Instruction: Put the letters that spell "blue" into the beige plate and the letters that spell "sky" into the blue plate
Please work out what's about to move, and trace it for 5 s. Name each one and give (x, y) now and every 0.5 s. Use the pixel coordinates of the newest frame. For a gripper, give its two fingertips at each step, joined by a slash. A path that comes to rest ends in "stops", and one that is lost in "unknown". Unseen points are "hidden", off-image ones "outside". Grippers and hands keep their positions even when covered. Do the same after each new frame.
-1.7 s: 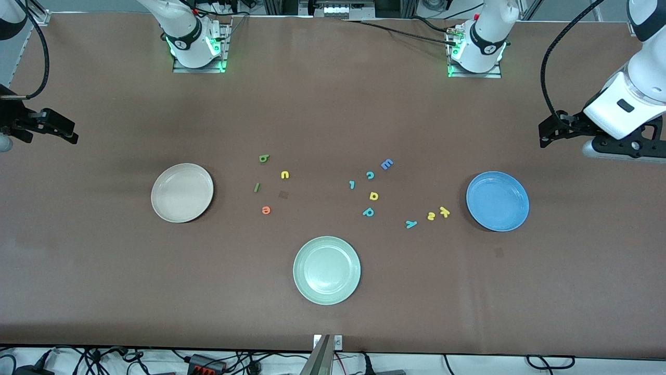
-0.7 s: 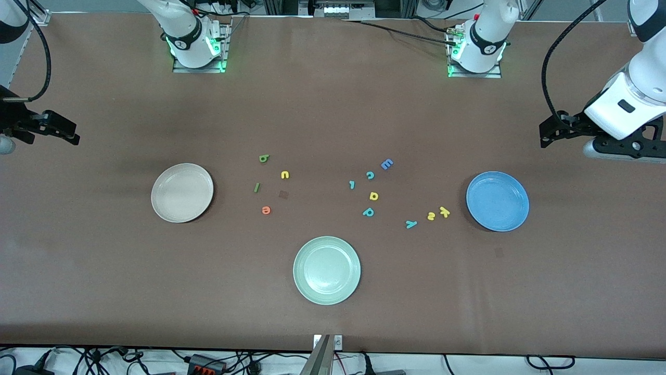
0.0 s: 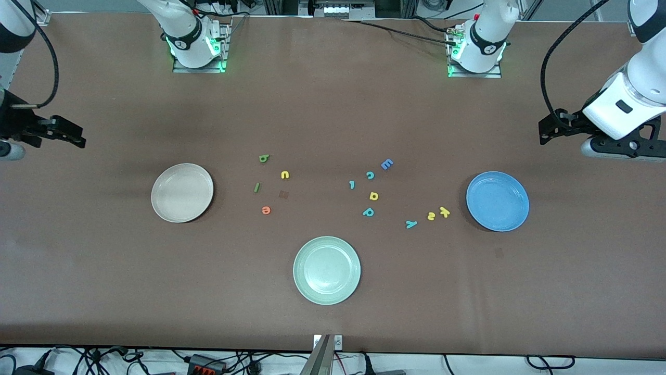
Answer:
green letter l: (257, 187) (257, 187) (257, 187) (257, 187) hidden hidden hidden hidden hidden (199, 193) hidden
robot's left gripper: (542, 141)/(585, 145) (535, 140)/(576, 144) (491, 158)/(525, 164) (463, 175)/(491, 185) (435, 188)/(461, 201) (435, 197)/(455, 213) (434, 202)/(452, 218) (441, 204)/(452, 216) (440, 204)/(452, 216) (440, 206)/(448, 215) (445, 202)/(452, 210)
robot's right gripper: (43, 145)/(83, 145) (106, 161)/(142, 156) (177, 174)/(210, 165) (213, 181)/(243, 183) (235, 187)/(260, 193) (247, 185)/(267, 190) (249, 185)/(264, 189) (254, 186)/(259, 188) (251, 191)/(253, 192) (199, 194)/(202, 194) (186, 187)/(192, 188)

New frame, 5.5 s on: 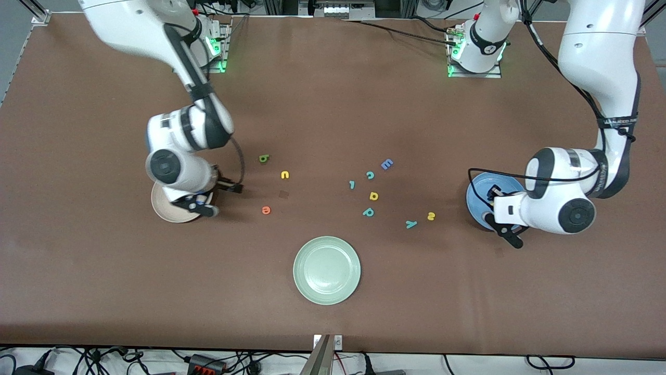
robot's left gripper: (489, 198)/(497, 205) (458, 188)/(476, 208) (426, 199)/(445, 220) (424, 202)/(438, 218) (424, 207)/(433, 217) (427, 210)/(431, 215) (453, 199)/(457, 204) (481, 194)/(487, 199) (451, 191)/(469, 210) (416, 201)/(434, 222) (413, 203)/(431, 224)
robot's right gripper: (210, 180)/(234, 188) (252, 162)/(277, 169) (251, 158)/(277, 159) (249, 159)/(274, 156) (249, 160)/(274, 157) (254, 161)/(271, 159) (259, 161)/(266, 160) (256, 164)/(262, 163) (258, 161)/(270, 160) (259, 154)/(272, 155) (258, 153)/(270, 158)

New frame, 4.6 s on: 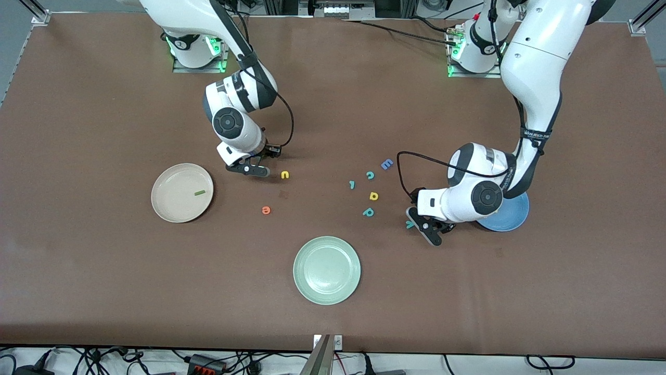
robot's left gripper: (413, 201)/(430, 223) (413, 203)/(430, 224) (412, 204)/(430, 225) (415, 207)/(431, 227) (409, 208)/(424, 229) (402, 207)/(414, 226) (403, 214)/(408, 222) (420, 215)/(422, 218) (463, 205)/(466, 207) (493, 200)/(495, 202) (490, 195)/(501, 204)
robot's right gripper: (259, 154)/(272, 156) (258, 153)/(270, 158) (256, 154)/(268, 158) (256, 153)/(268, 158) (257, 153)/(267, 158) (259, 154)/(267, 157) (259, 157)/(266, 160) (204, 185)/(212, 186) (167, 188)/(175, 189) (165, 197)/(182, 199) (206, 196)/(234, 192)

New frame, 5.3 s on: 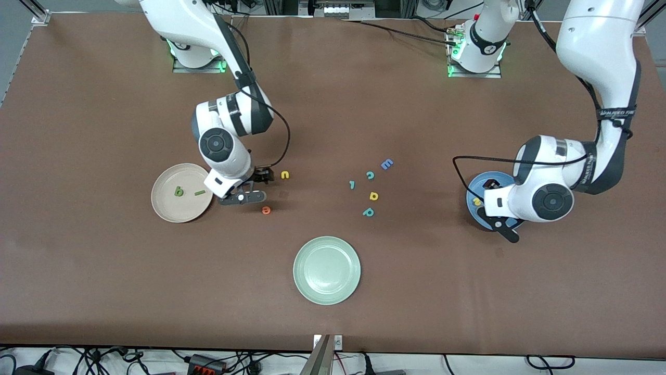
robot's left gripper: (490, 190)/(512, 208) (511, 182)/(543, 198) (533, 160)/(572, 172) (555, 143)/(599, 148) (545, 133)/(585, 136) (538, 140)/(579, 145) (536, 148)/(577, 153) stops
robot's right gripper: (239, 185)/(265, 182) (266, 178)/(288, 177) (272, 178)/(291, 178) (274, 177)/(291, 177) (277, 175)/(292, 175) (277, 175)/(291, 175) (280, 177)/(287, 177) (253, 190)/(260, 191) (198, 188)/(206, 189) (189, 179)/(196, 180) (177, 181)/(196, 183)

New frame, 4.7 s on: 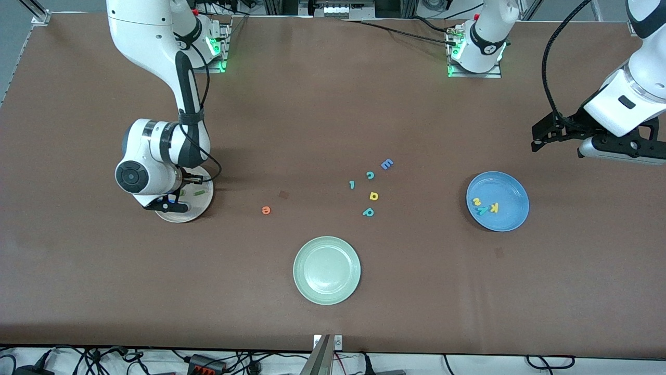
robot's right gripper: (185, 178)/(193, 179) (175, 191)/(202, 193) (212, 206)/(241, 203) (241, 212)/(266, 208) (249, 213)/(269, 210) (255, 211)/(274, 207) (261, 213)/(279, 210) (263, 213)/(276, 211) (264, 214)/(272, 213) (264, 213)/(272, 211) (215, 200)/(224, 200)

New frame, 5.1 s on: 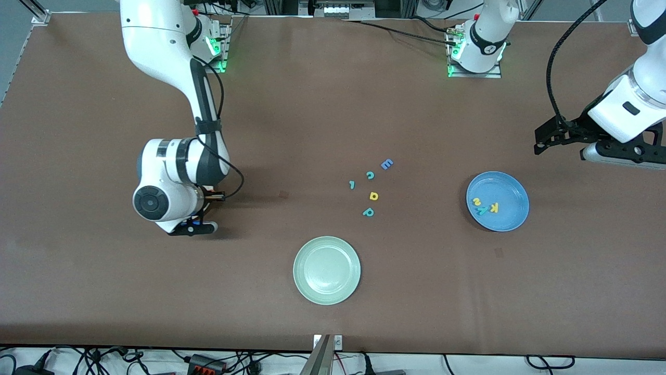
robot's right gripper: (206, 196)/(214, 195) (174, 182)/(182, 181) (162, 188)/(184, 186) (140, 205)/(171, 203) (144, 210)/(176, 210) (123, 202)/(159, 204) (44, 174)/(83, 178) (16, 154)/(58, 158) (22, 145)/(64, 147) (29, 135)/(69, 137) (29, 136)/(70, 138)

